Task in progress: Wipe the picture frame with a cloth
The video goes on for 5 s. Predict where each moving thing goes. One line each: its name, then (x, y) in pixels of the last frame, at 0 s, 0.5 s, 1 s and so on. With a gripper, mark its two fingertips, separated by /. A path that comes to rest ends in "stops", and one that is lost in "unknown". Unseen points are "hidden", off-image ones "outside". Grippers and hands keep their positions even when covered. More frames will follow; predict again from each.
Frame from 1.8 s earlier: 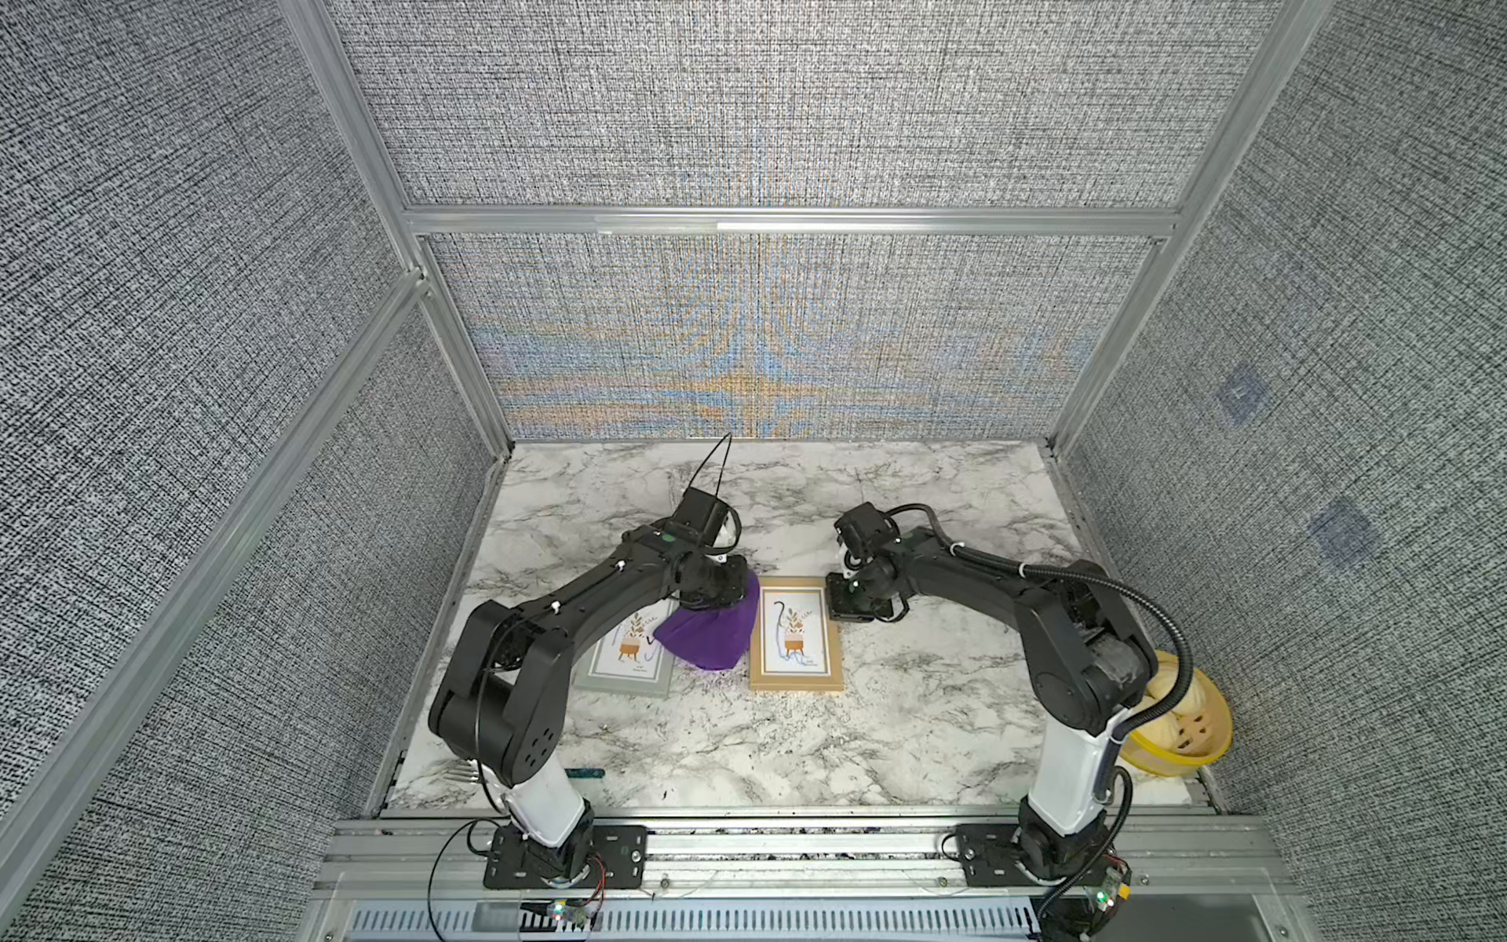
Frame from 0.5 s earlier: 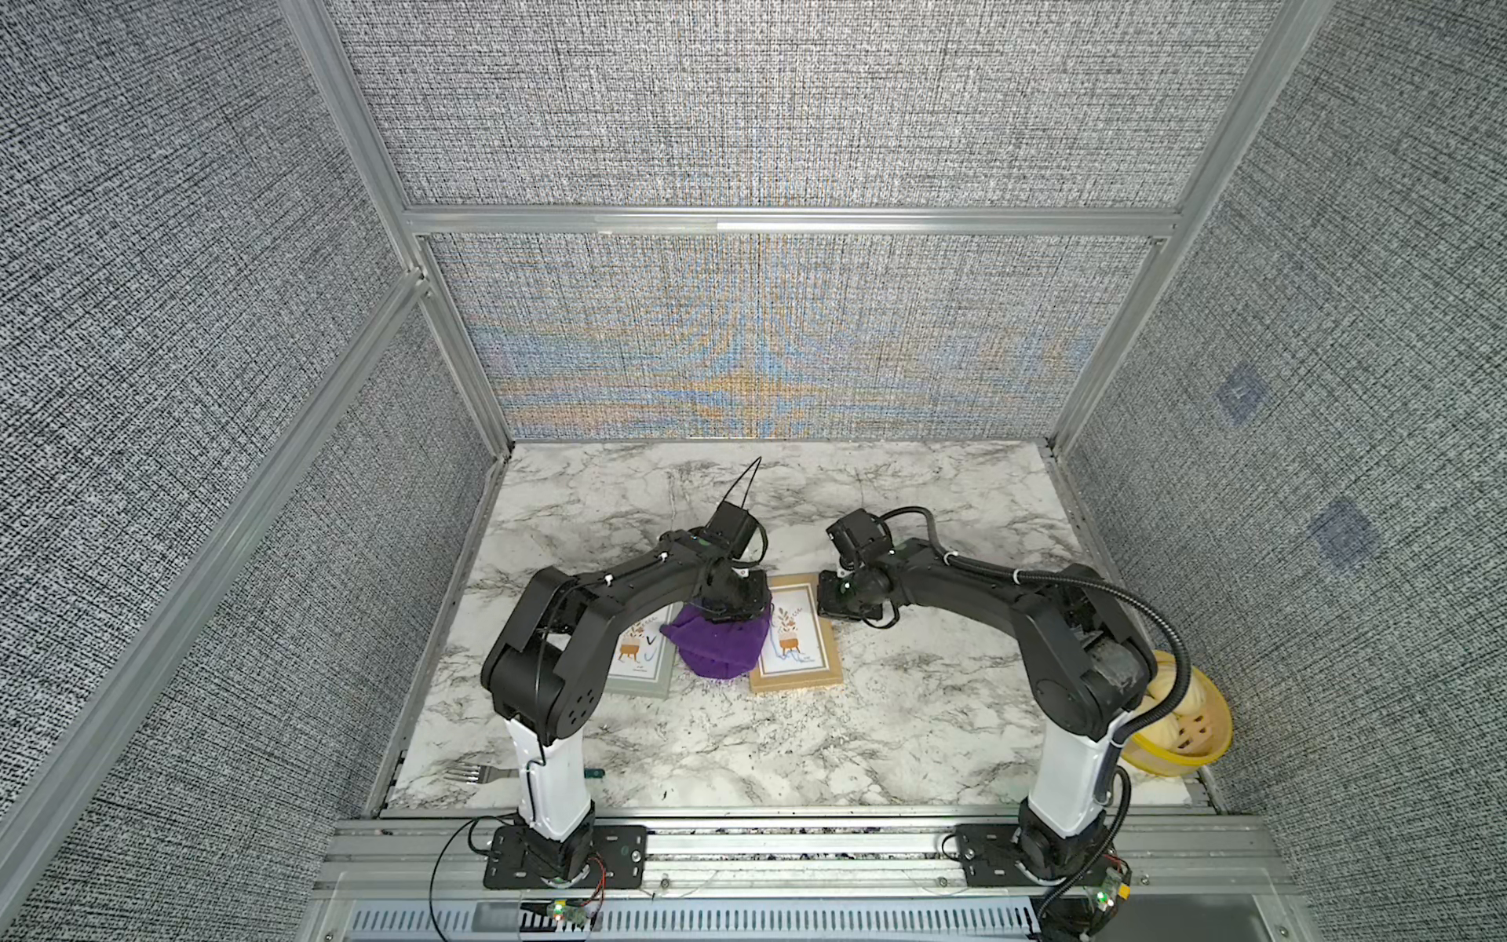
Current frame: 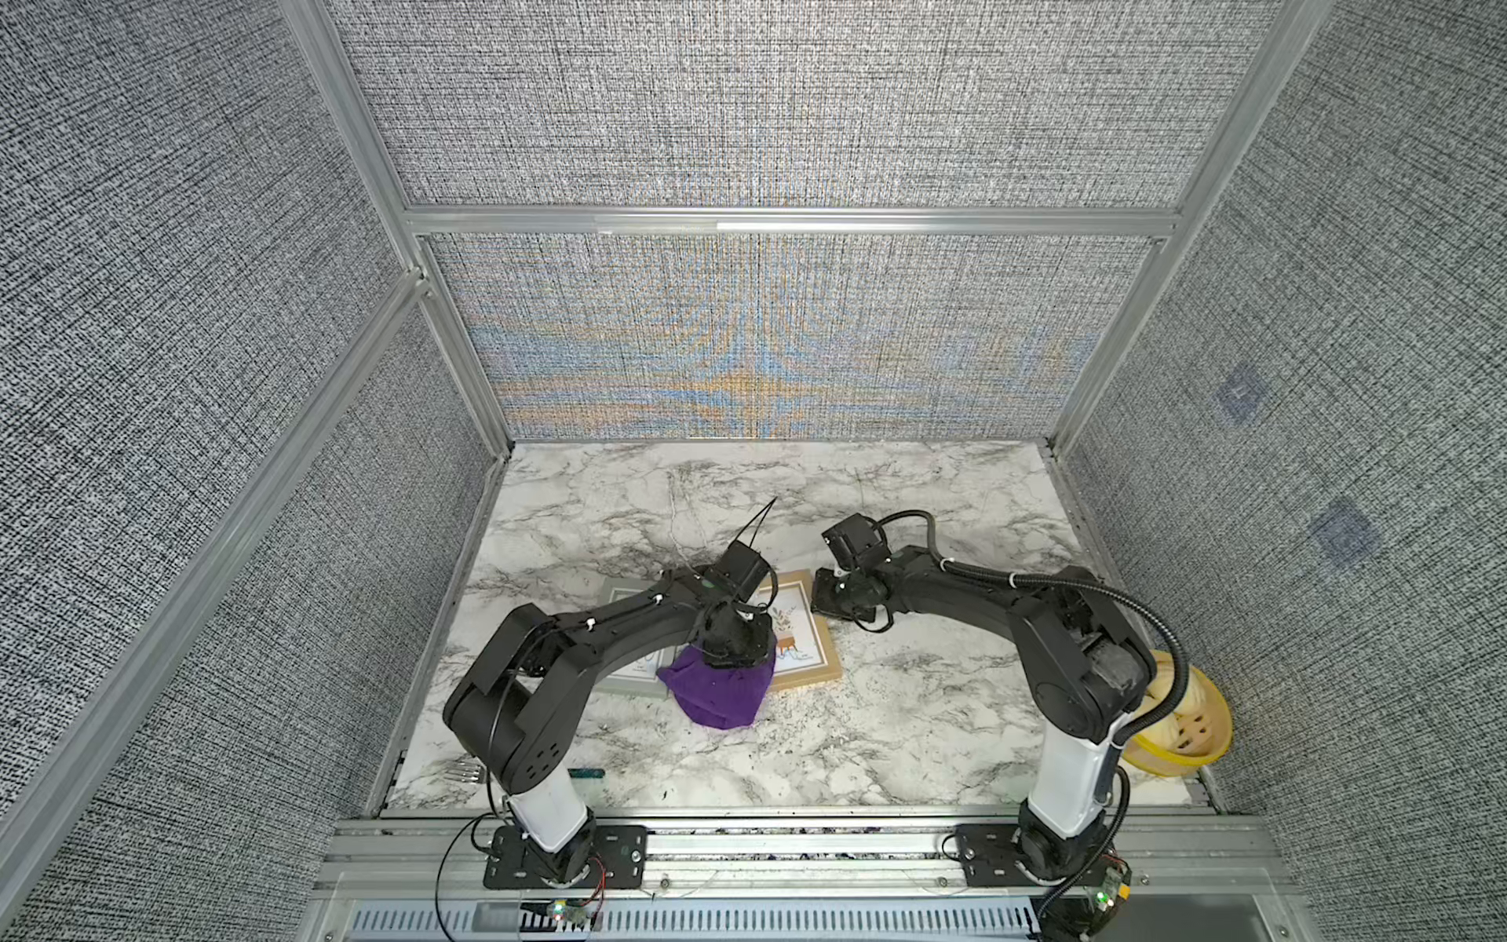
purple cloth: (718, 683) (720, 678) (720, 668) (719, 658) (719, 670) (720, 685) (719, 660) (718, 648) (718, 652) (716, 676) (715, 689)
robot's left gripper: (758, 662)/(761, 662) (753, 646)/(756, 646) (731, 606)/(735, 606) (742, 597)/(745, 597) (750, 634)/(753, 634) (751, 656)/(754, 656) (726, 604)/(730, 604) (733, 580)/(737, 580) (745, 609)/(748, 609) (755, 654)/(758, 654) (742, 650)/(746, 650)

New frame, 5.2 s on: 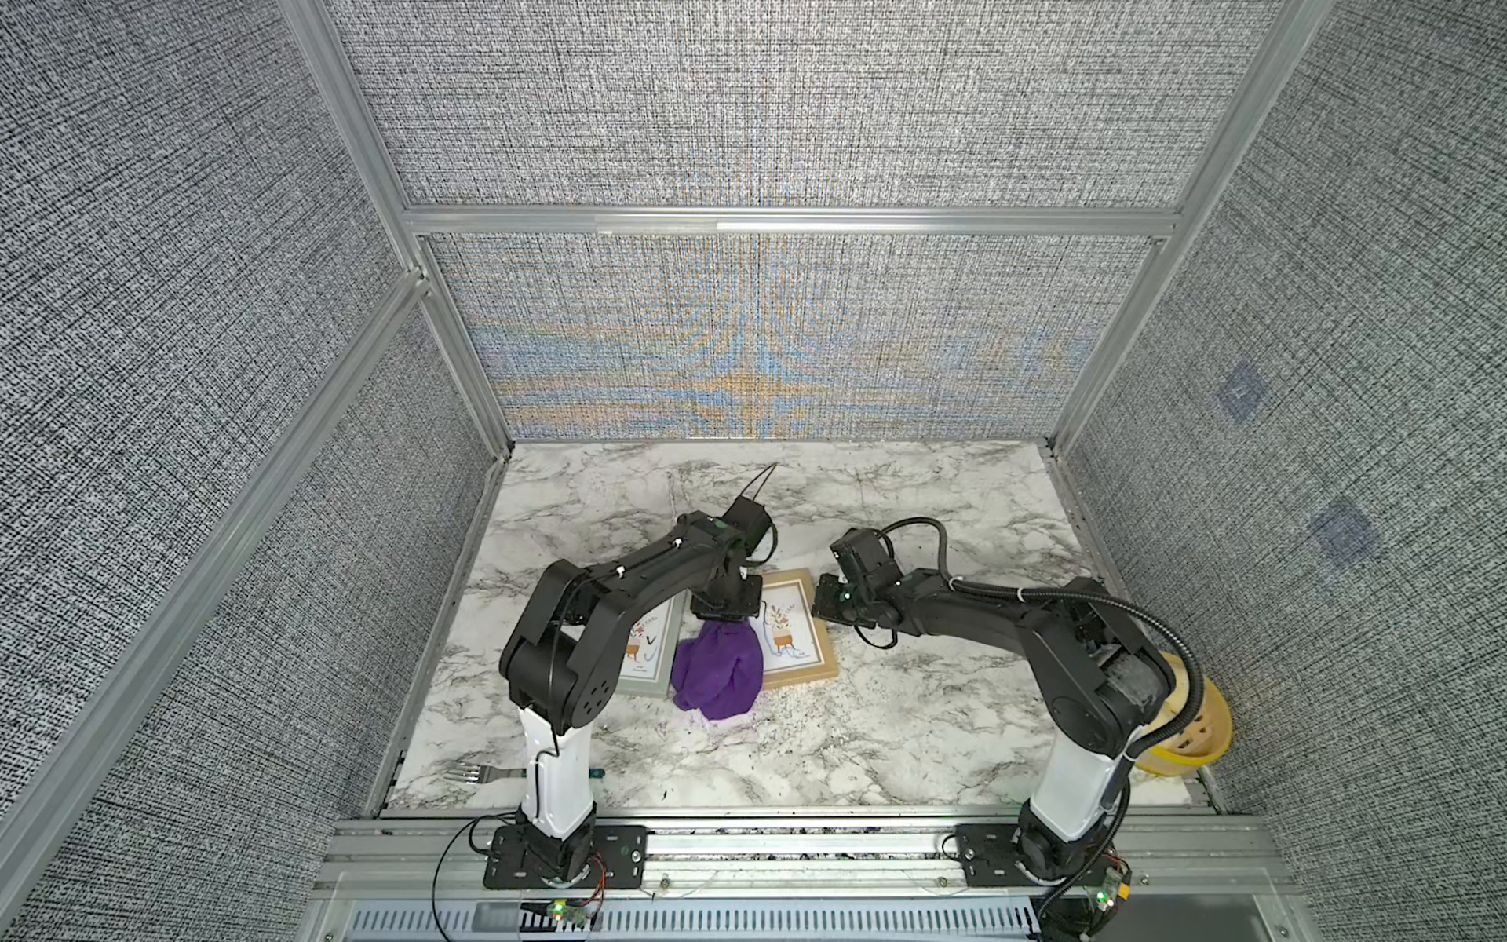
purple cloth: (718, 669) (735, 581) (786, 522) (822, 516) (825, 523) (825, 549) (817, 601) (801, 615) stops
robot's left gripper: (734, 618)/(737, 618) (734, 506)/(738, 506) (783, 475)/(787, 475) (825, 480)/(827, 478) (819, 496)/(828, 488) (722, 573)/(756, 554) (732, 632)/(753, 623) (744, 641)/(757, 636) stops
robot's right gripper: (823, 613)/(824, 613) (824, 591)/(844, 594) (820, 550)/(851, 551) (817, 525)/(842, 526) (831, 524)/(832, 524) (855, 545)/(857, 545) (806, 599)/(808, 599) (779, 619)/(781, 619) (774, 624)/(775, 624) (784, 597)/(786, 597) (771, 620)/(772, 620)

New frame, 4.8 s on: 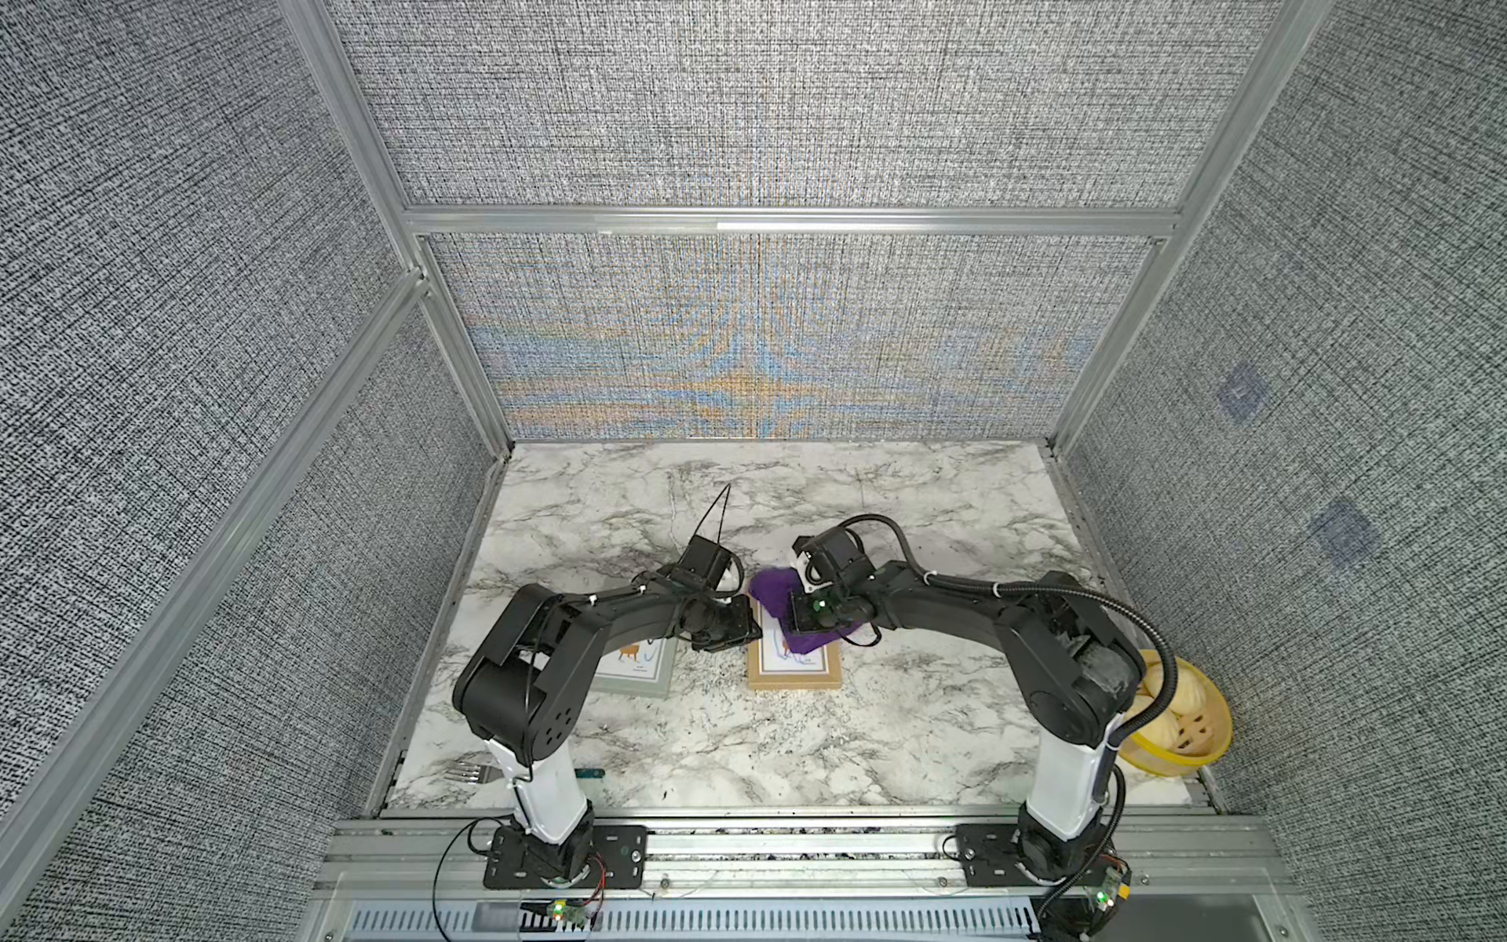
purple cloth: (798, 610) (801, 601) (805, 601) (797, 601) (801, 601) (817, 601) (816, 599) (823, 589) (832, 572) (835, 616) (822, 617)
robot's right gripper: (785, 622)/(786, 622) (781, 601)/(782, 601) (779, 606)/(780, 606) (800, 602)/(802, 602) (775, 602)/(776, 602) (791, 607)/(792, 607) (802, 614)/(803, 614) (798, 596)/(799, 596) (854, 566)/(856, 566) (810, 642)/(812, 642) (801, 613)/(803, 613)

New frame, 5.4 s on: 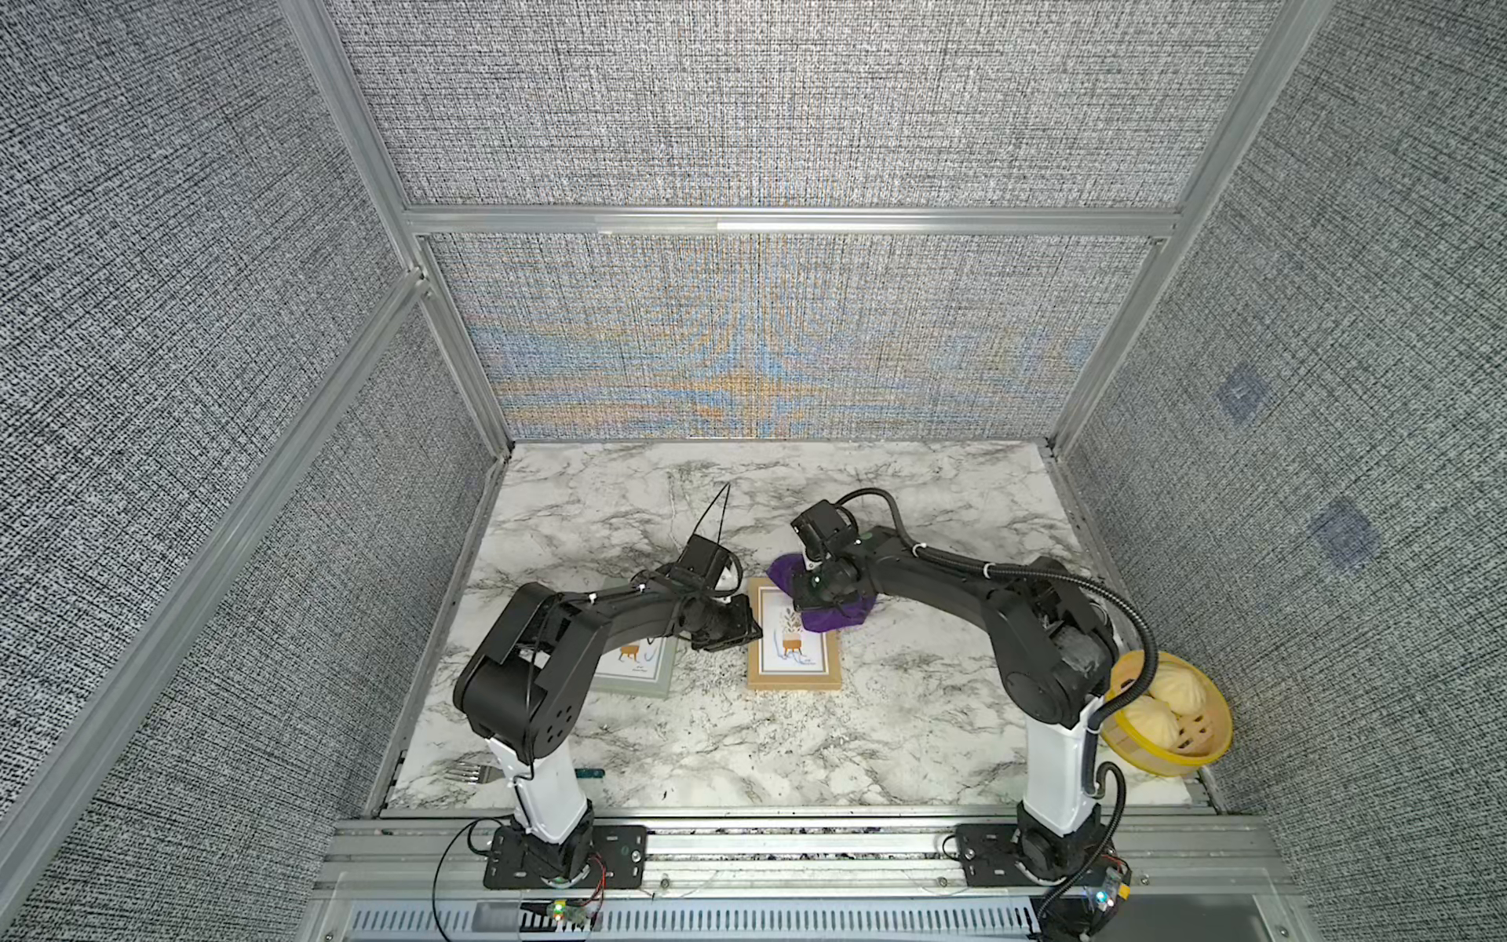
purple cloth: (822, 593) (801, 633) (805, 641) (804, 639) (801, 636) (795, 628) (789, 619) (798, 636) (801, 641) (794, 617) (789, 617)
robot's right gripper: (804, 596)/(805, 596) (787, 648)/(788, 647) (784, 661)/(786, 661) (802, 633)/(804, 632) (775, 651)/(776, 651) (789, 617)/(790, 617) (770, 634)/(772, 634) (778, 654)/(779, 653) (779, 658)/(781, 657) (776, 620)/(778, 619) (774, 642)/(776, 641)

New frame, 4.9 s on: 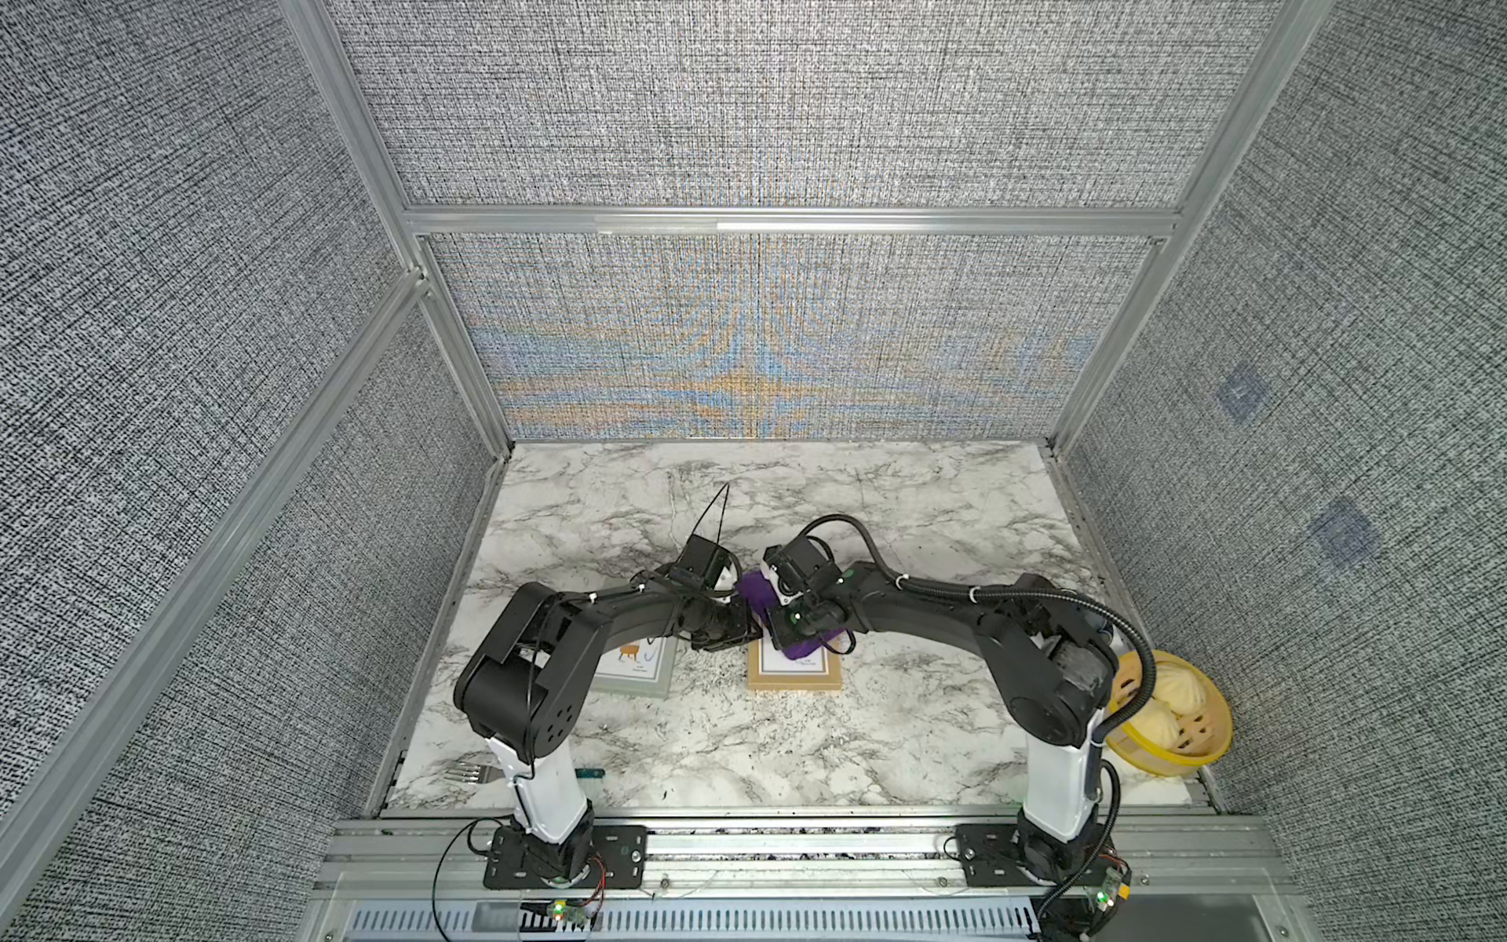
purple cloth: (789, 615) (791, 624) (789, 618) (787, 611) (785, 610) (793, 629) (790, 634) (797, 640) (791, 639) (823, 611) (843, 639)
robot's right gripper: (775, 632)/(776, 631) (773, 637)/(774, 637) (775, 609)/(777, 608) (774, 638)/(775, 638) (778, 612)/(780, 612) (792, 653)/(793, 653) (778, 652)/(779, 652) (806, 660)/(807, 659) (787, 663)/(788, 662) (822, 627)/(823, 626) (856, 659)/(857, 659)

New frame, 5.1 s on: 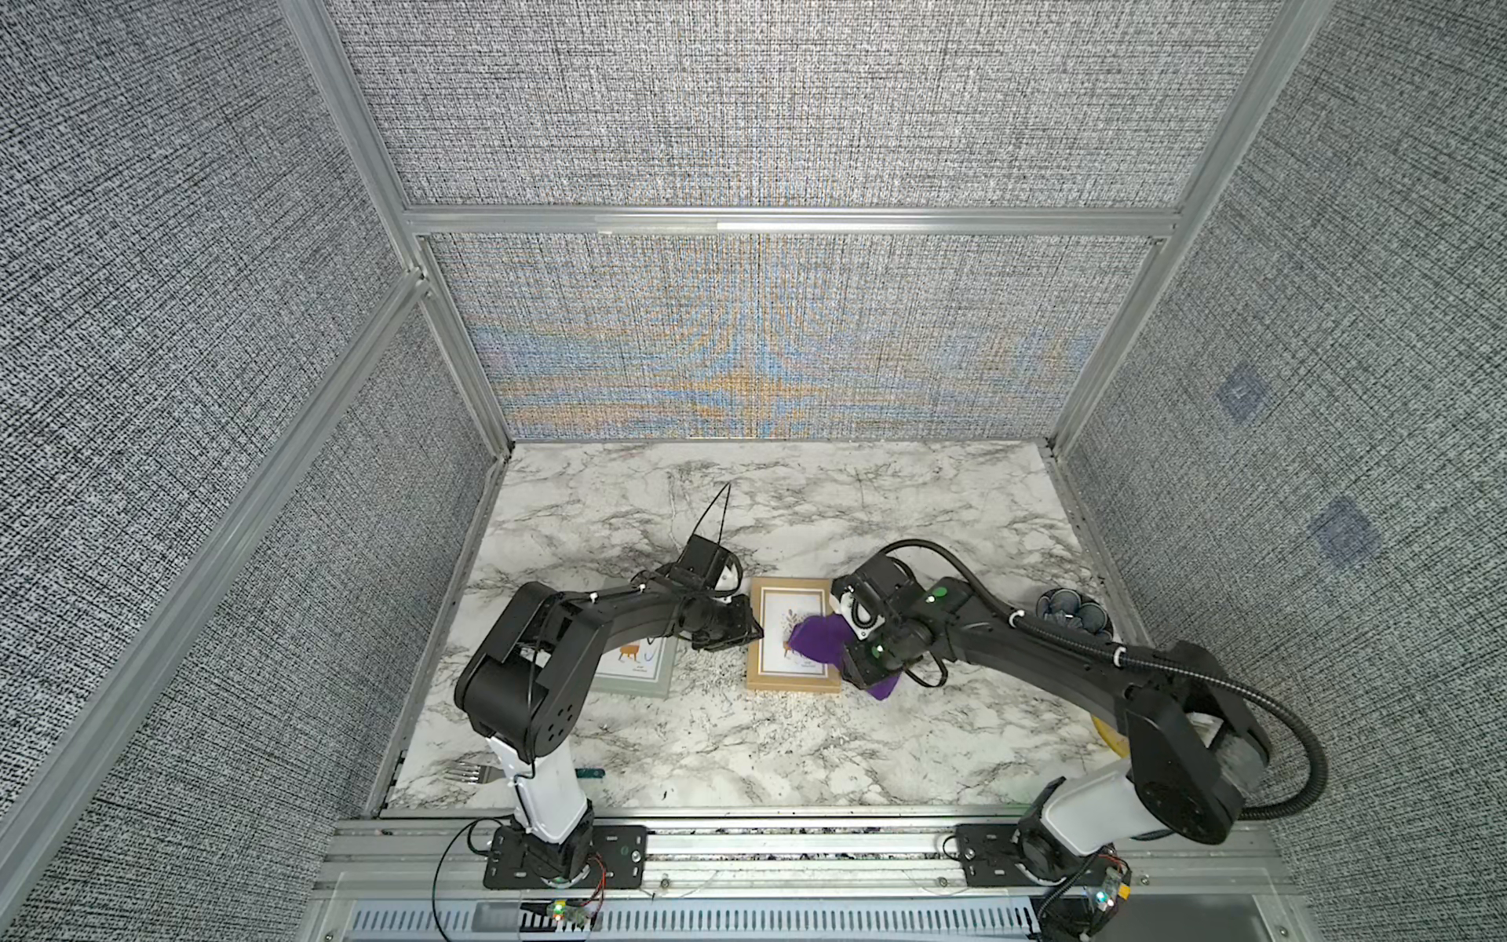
purple cloth: (845, 652) (837, 629) (834, 618) (860, 631) (840, 658) (832, 661) (827, 660) (815, 661) (834, 663) stops
robot's right gripper: (843, 672)/(864, 663) (812, 621)/(848, 606) (844, 587)/(887, 572) (851, 596)/(884, 581) (792, 660)/(808, 651) (793, 655)/(802, 650) (799, 653)/(800, 652) (784, 666)/(785, 665) (808, 666)/(809, 665) (796, 665)/(797, 664) (812, 672)/(813, 671)

